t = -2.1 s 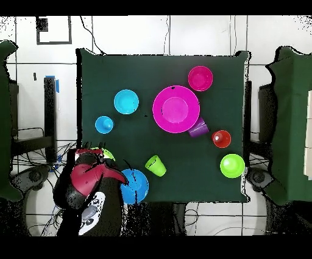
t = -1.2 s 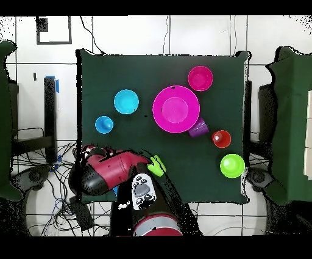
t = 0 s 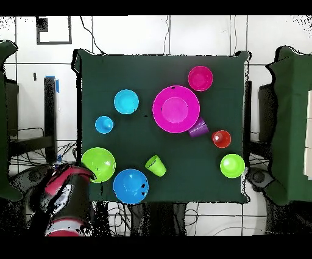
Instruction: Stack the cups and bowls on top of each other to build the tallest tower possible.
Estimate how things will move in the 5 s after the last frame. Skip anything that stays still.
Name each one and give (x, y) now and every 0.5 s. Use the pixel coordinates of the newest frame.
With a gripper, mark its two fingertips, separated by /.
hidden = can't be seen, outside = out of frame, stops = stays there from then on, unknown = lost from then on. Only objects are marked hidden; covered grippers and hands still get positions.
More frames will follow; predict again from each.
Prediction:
large green bowl: (98, 165) (95, 163) (97, 170) (97, 171) (97, 171) (97, 171) (97, 171) hidden (97, 171) stops
gripper: (69, 164)/(78, 163) (69, 163)/(76, 161) (77, 144)/(84, 143) (85, 136)/(92, 136) (73, 132)/(82, 133) (64, 129)/(74, 131) (75, 128)/(85, 131) (83, 144)/(92, 146) (80, 148)/(89, 150) (87, 156)/(96, 157) (103, 156)/(112, 156)

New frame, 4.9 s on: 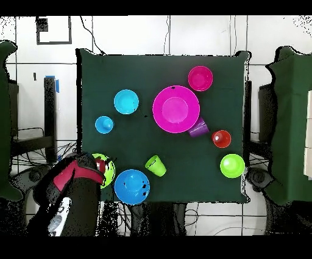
gripper: (102, 157)/(111, 158) (107, 146)/(115, 145) (112, 137)/(120, 136) (117, 128)/(126, 128) (110, 130)/(119, 130) (100, 132)/(110, 131) (98, 132)/(108, 131) (93, 127)/(103, 128) (88, 130)/(98, 130) (92, 133)/(102, 133) (96, 133)/(105, 134)

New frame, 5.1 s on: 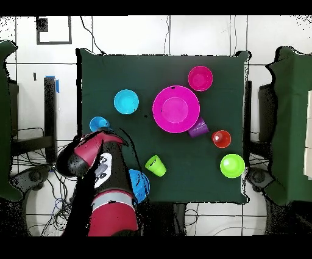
gripper: (96, 133)/(105, 133) (97, 133)/(106, 133) (98, 133)/(107, 133) (97, 132)/(107, 132) (104, 123)/(113, 125) (107, 115)/(116, 116) (110, 115)/(119, 116) (115, 114)/(124, 115) (115, 109)/(124, 110) (114, 105)/(124, 108) (106, 105)/(116, 107)

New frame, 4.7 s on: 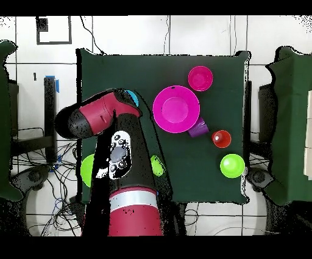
gripper: (112, 105)/(121, 107) (96, 108)/(106, 110) (83, 115)/(93, 116) (92, 114)/(101, 115) (99, 116)/(108, 116) (104, 117)/(113, 118) (103, 117)/(112, 118) (96, 114)/(106, 115) (84, 119)/(93, 120) (75, 125)/(85, 125) (82, 119)/(92, 120)

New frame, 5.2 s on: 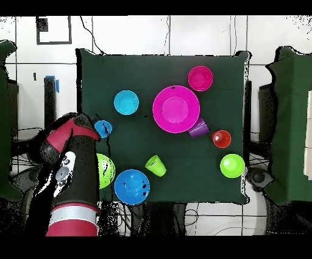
small blue cup: (103, 129) (103, 129) (103, 129) (103, 129) (103, 129) (103, 129) (103, 129) (104, 128) (111, 124) (115, 122) (119, 120)
gripper: (85, 117)/(95, 118) (90, 120)/(99, 120) (94, 122)/(103, 123) (97, 123)/(106, 124) (96, 122)/(105, 123) (91, 123)/(100, 124) (94, 124)/(102, 124) (98, 122)/(107, 122) (104, 119)/(107, 119) (107, 120)/(107, 120) (110, 117)/(110, 117)

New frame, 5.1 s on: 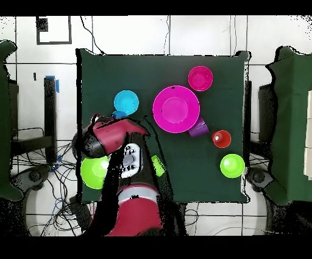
small blue cup: (120, 120) (143, 113) (137, 115) (138, 117) (146, 116) (150, 115) (152, 113) (160, 114) (165, 112) (167, 112) (169, 112)
gripper: (113, 115)/(113, 115) (137, 107)/(137, 107) (129, 110)/(129, 110) (129, 112)/(129, 112) (139, 114)/(139, 114) (142, 112)/(142, 112) (145, 111)/(145, 111) (151, 114)/(151, 114) (156, 111)/(156, 111) (158, 110)/(158, 110) (163, 110)/(163, 110)

